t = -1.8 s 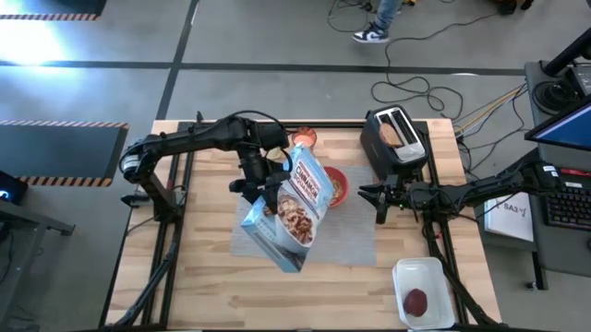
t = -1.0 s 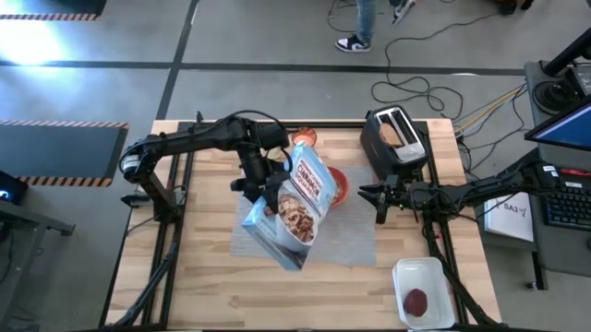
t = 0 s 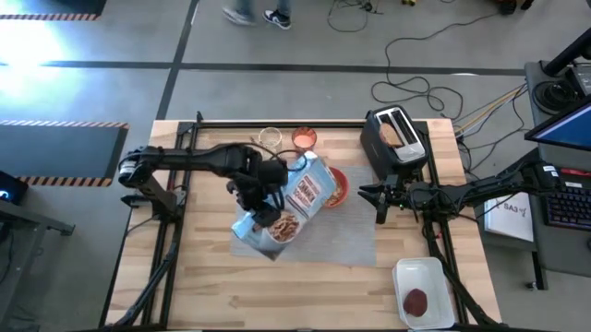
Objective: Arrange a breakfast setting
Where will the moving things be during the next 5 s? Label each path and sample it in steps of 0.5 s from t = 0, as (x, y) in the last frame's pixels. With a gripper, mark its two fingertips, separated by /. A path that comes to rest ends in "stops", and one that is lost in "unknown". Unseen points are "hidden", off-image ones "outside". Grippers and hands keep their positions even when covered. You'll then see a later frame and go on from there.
blue cereal box: (285, 207) (282, 210) (278, 213) (267, 203) (253, 190) (248, 181) (240, 188) (232, 196) (228, 196) (221, 196) (218, 196)
robot's left gripper: (257, 217)/(264, 224) (256, 214)/(262, 224) (250, 225)/(256, 233) (237, 223)/(244, 230) (229, 215)/(238, 219) (230, 204)/(238, 207) (223, 228)/(231, 231) (224, 243)/(232, 245) (224, 244)/(231, 246) (216, 243)/(222, 244) (213, 240)/(219, 241)

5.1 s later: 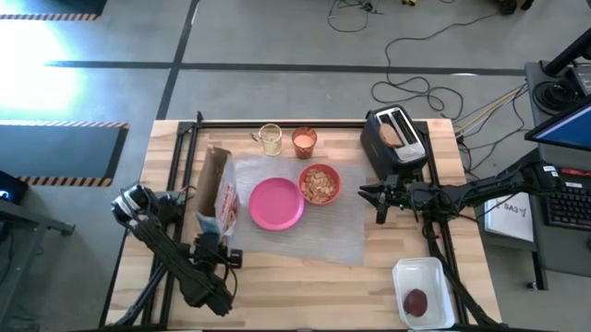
blue cereal box: (218, 196) (223, 186) (223, 184) (225, 192) (226, 200) (226, 204) (226, 204) (227, 203) (227, 199) (229, 196) (232, 194)
robot's left gripper: (214, 241)/(220, 242) (220, 231)/(226, 232) (219, 228)/(225, 228) (226, 243)/(232, 244) (226, 250)/(239, 251) (226, 244)/(244, 248) (225, 241)/(244, 245) (225, 238)/(244, 243) (226, 233)/(245, 237) (224, 228)/(239, 232) (233, 229)/(233, 229)

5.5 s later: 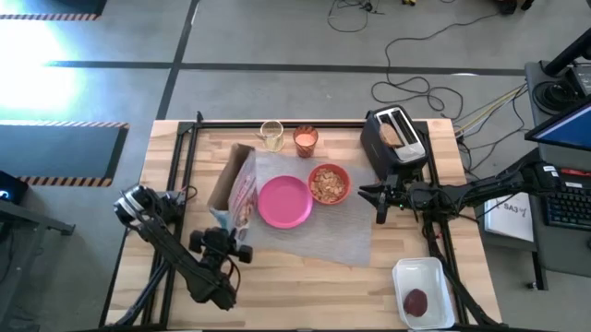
blue cereal box: (235, 192) (225, 174) (216, 156) (202, 143) (192, 135) stops
robot's left gripper: (235, 228)/(235, 228) (231, 216)/(231, 216) (217, 190)/(217, 190) (206, 172)/(206, 172) (199, 165)/(199, 165) (194, 162)/(196, 162) (198, 165)/(200, 165) (198, 170)/(207, 168) (209, 199)/(219, 201) (243, 217)/(252, 222) (249, 228)/(258, 234)

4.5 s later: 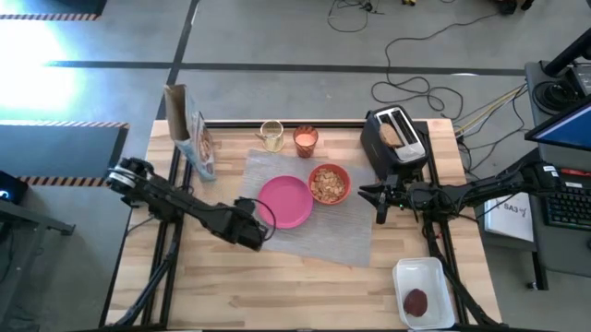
pink plate: (284, 202) (287, 204) (283, 208) (279, 212) (275, 217) stops
red bowl of cereal: (329, 184) (331, 183) (326, 186) (322, 190) (318, 194) stops
gray placemat: (305, 207) (307, 207) (303, 212) (299, 216) (295, 220) stops
robot's left gripper: (243, 217)/(252, 222) (249, 228)/(258, 234) (248, 253)/(256, 261) (236, 241)/(244, 248) (252, 236)/(260, 244) (263, 237)/(270, 246) (246, 219)/(253, 228) (255, 191)/(261, 200) (272, 193)/(276, 204) (270, 189)/(274, 200) (265, 193)/(269, 203)
robot's right gripper: (358, 193)/(359, 189) (358, 193)/(359, 189) (358, 193)/(359, 189) (358, 193)/(359, 189) (358, 193)/(359, 189) (358, 193)/(359, 189) (358, 193)/(359, 189) (358, 192)/(359, 189) (358, 191)/(359, 188) (362, 173)/(365, 170) (369, 171)/(375, 166)

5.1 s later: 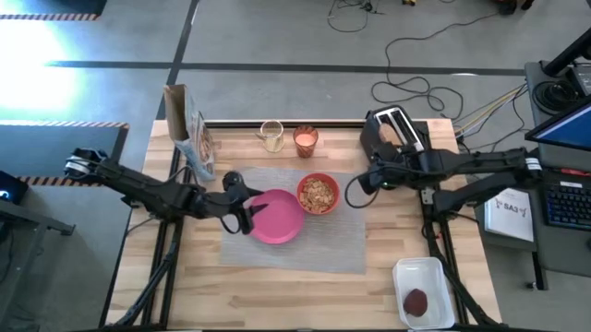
slice of toast: (390, 136) hidden hidden hidden hidden hidden hidden (344, 151) (329, 175) (317, 193) (313, 198)
robot's left gripper: (265, 194)/(268, 204) (262, 195)/(265, 205) (262, 197)/(265, 207) (262, 197)/(265, 207) (262, 198)/(265, 208) (262, 198)/(265, 208) (264, 196)/(267, 207) (270, 189)/(273, 200) (282, 195)/(283, 207) (285, 196)/(286, 208) (299, 193)/(301, 206)
robot's right gripper: (369, 168)/(378, 162) (378, 153)/(387, 148) (382, 145)/(392, 140) (387, 139)/(395, 135) (393, 135)/(395, 133) (395, 135)/(395, 135) (396, 133)/(396, 133) (363, 139)/(363, 139) (335, 180)/(335, 180) (321, 195)/(321, 195) (317, 196)/(317, 196)

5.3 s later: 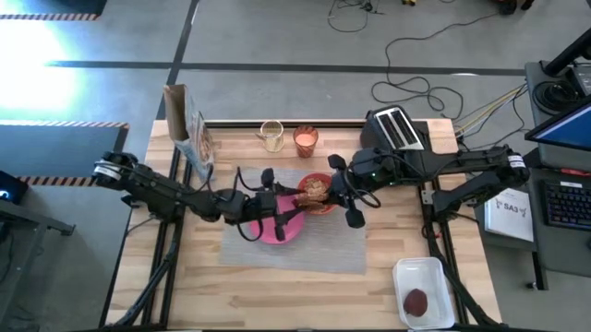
slice of toast: (311, 200) (312, 202) (313, 203) (286, 210) (276, 224) (274, 228) (271, 220) (268, 215) (267, 212) stops
robot's left gripper: (306, 191)/(309, 204) (307, 203)/(307, 205) (307, 203)/(307, 205) (279, 199)/(280, 200) (272, 230)/(273, 231) (274, 232)/(274, 233) (268, 214)/(269, 218) (261, 195)/(263, 201) (282, 198)/(283, 204) (291, 198)/(292, 204) (294, 193)/(295, 199)
robot's right gripper: (318, 203)/(318, 203) (318, 203)/(318, 203) (325, 206)/(323, 196) (354, 200)/(357, 192) (365, 208)/(370, 202) (368, 211)/(373, 205) (368, 211)/(373, 205) (368, 221)/(374, 216) (394, 264)/(402, 261) (409, 296)/(420, 291) (414, 301)/(418, 291)

